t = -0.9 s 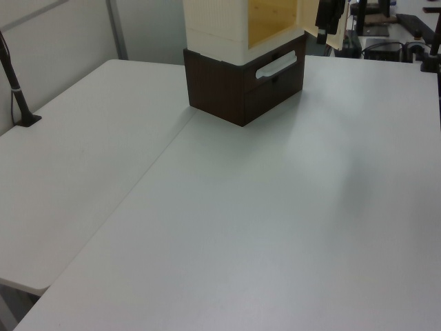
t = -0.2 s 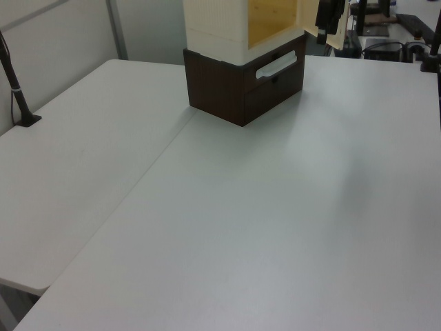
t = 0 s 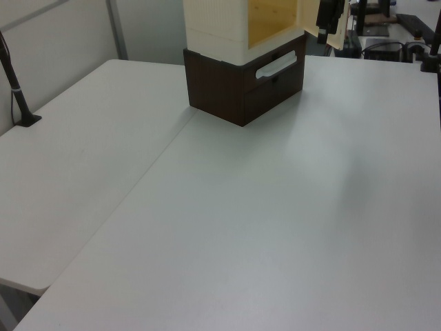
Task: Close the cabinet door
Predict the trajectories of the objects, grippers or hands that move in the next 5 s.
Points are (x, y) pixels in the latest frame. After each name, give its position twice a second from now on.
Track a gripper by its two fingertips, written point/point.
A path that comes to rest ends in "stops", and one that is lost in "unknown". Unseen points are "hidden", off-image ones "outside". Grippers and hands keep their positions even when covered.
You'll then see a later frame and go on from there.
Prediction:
cream cabinet door with orange handle: (323, 15) (323, 15) (323, 15) (323, 15) (312, 17) (294, 18) (282, 18) (277, 19) stops
gripper: (331, 35)/(321, 45) (340, 24)/(338, 29) (368, 2)/(367, 2) outside (324, 8)/(324, 8) (301, 3)/(301, 3) (283, 2)/(282, 2) (276, 8)/(276, 8) (298, 30)/(296, 30) (340, 27)/(328, 33) (340, 29)/(332, 40)

